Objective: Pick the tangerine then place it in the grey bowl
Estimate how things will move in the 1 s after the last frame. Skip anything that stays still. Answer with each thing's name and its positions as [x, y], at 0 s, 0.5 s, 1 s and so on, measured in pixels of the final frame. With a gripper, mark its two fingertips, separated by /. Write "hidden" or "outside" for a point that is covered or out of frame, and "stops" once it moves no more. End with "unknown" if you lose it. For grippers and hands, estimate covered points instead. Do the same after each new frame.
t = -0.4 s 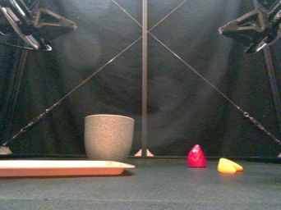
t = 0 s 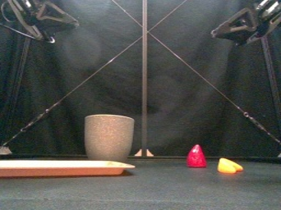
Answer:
left gripper: [78, 23]/[77, 25] [81, 15]/[79, 18] [80, 23]/[79, 25]
right gripper: [212, 33]/[213, 36] [195, 68]/[198, 71] [211, 120]/[234, 123]

